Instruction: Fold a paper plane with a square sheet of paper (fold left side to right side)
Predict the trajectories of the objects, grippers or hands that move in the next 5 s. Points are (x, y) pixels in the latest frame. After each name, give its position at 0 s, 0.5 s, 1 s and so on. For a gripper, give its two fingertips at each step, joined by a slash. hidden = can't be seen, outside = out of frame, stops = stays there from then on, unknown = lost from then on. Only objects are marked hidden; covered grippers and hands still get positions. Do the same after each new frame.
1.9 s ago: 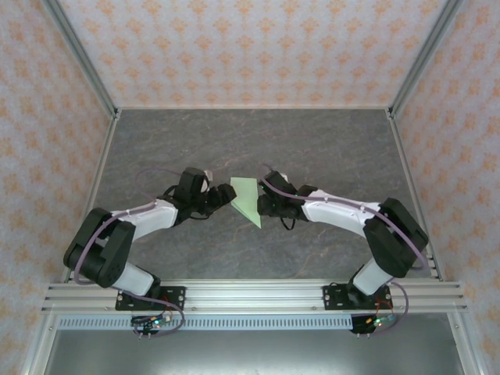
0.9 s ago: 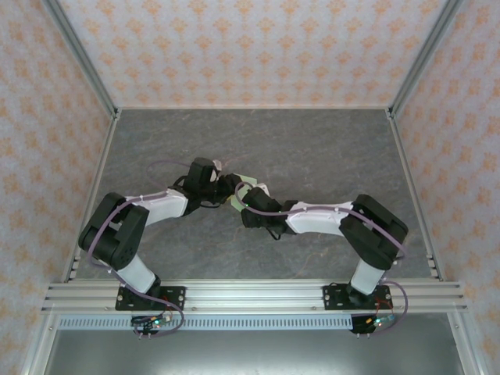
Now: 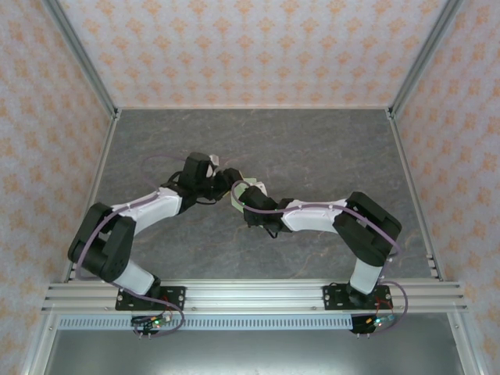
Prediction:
robot's left gripper: (232, 188)/(242, 180) (219, 196)/(230, 188) (233, 203)/(243, 197) (240, 201)/(247, 197) (242, 200)/(250, 195) (243, 200)/(251, 196) (243, 200)/(251, 196) (243, 200)/(251, 196) (243, 200)/(251, 196) (243, 200)/(251, 196) (241, 197)/(247, 194)
robot's right gripper: (251, 212)/(255, 211) (249, 212)/(252, 212) (251, 210)/(253, 210) (252, 210)/(254, 210) (253, 210)/(255, 210) (253, 209)/(256, 209) (259, 200)/(266, 202) (253, 205)/(260, 207) (250, 207)/(254, 208) stops

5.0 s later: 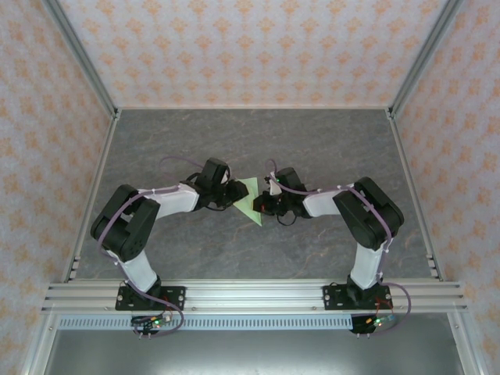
robot's right gripper: (252, 208)/(253, 208) (253, 209)/(253, 209) (252, 208)/(253, 208) (252, 207)/(253, 208) (250, 206)/(254, 207) (256, 197)/(261, 199) (256, 192)/(261, 195) (254, 194)/(258, 197) (256, 196)/(257, 196) stops

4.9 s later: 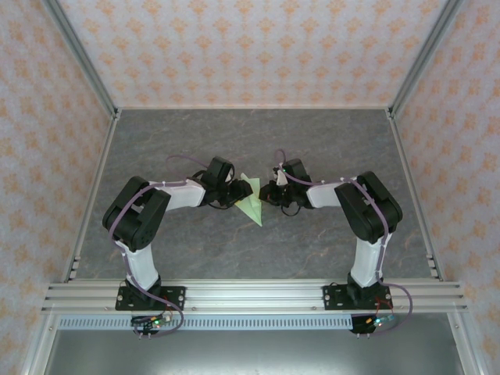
robot's left gripper: (242, 199)/(251, 193) (242, 199)/(251, 193) (242, 199)/(251, 193) (245, 195)/(249, 193) (254, 191)/(256, 190) (252, 195)/(255, 193) stops
robot's right gripper: (259, 197)/(260, 197) (259, 197)/(260, 197) (259, 197)/(261, 198) (259, 198)/(261, 198) (259, 198)/(260, 198) (259, 198)/(260, 198) (261, 193)/(265, 194) (250, 207)/(254, 208) (251, 215)/(254, 216) (252, 217)/(256, 218) (254, 219)/(257, 219)

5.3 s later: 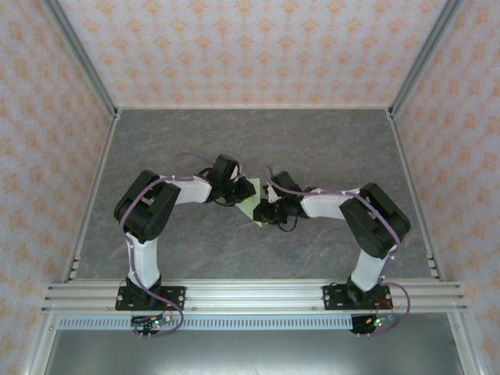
robot's left gripper: (252, 196)/(254, 194) (252, 196)/(255, 194) (252, 196)/(255, 195) (252, 196)/(255, 195) (252, 196)/(255, 195) (252, 196)/(255, 195) (252, 196)/(254, 194) (246, 188)/(249, 186) (233, 169)/(235, 167) (245, 190)/(247, 189) (256, 204)/(256, 204)

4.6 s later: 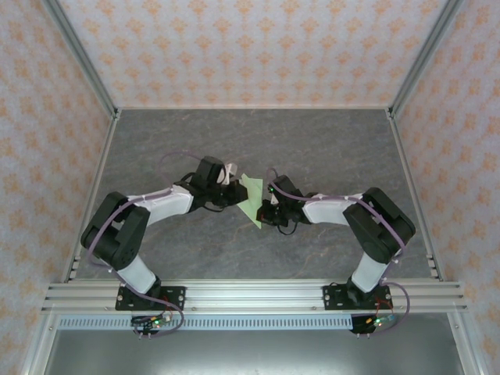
light green folded paper: (250, 198) (251, 199) (251, 199) (252, 199) (252, 199) (252, 199) (252, 199) (251, 196) (249, 179) (247, 172) (251, 173)
robot's left gripper: (248, 197)/(249, 196) (257, 206)/(257, 206) (259, 208)/(259, 208) (259, 207)/(259, 207) (254, 189)/(254, 189) (242, 173)/(248, 170) (237, 189)/(245, 185) (254, 188)/(257, 187) (248, 158)/(248, 158) (244, 153)/(244, 153) (250, 155)/(251, 155)
robot's right gripper: (259, 220)/(260, 220) (259, 220)/(260, 220) (259, 220)/(260, 220) (260, 220)/(260, 220) (260, 220)/(260, 220) (258, 220)/(261, 221) (270, 201)/(282, 202) (279, 204)/(298, 207) (279, 195)/(293, 204) (255, 191)/(263, 199) (251, 186)/(253, 189)

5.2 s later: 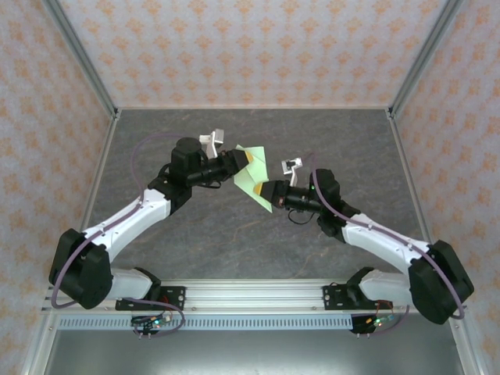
light green folded paper: (253, 174) (257, 184) (261, 194) (263, 202) (263, 206) (264, 208) (263, 208) (257, 208) (254, 205) (255, 207) (256, 214)
robot's left gripper: (247, 161)/(252, 158) (185, 160)/(203, 157) (151, 170)/(172, 163) (155, 170)/(177, 163) (203, 188)/(221, 182) (239, 207)/(255, 202) (252, 199)/(261, 196) (247, 198)/(247, 198) (251, 193)/(251, 193) (251, 194)/(251, 194) (252, 203)/(252, 203)
robot's right gripper: (254, 189)/(255, 190) (272, 198)/(273, 198) (269, 202)/(269, 201) (264, 220)/(270, 210) (270, 207)/(298, 198) (293, 201)/(315, 209) (291, 197)/(310, 207) (282, 201)/(296, 207) (265, 192)/(274, 196) (261, 195)/(264, 196) (266, 202)/(266, 202)

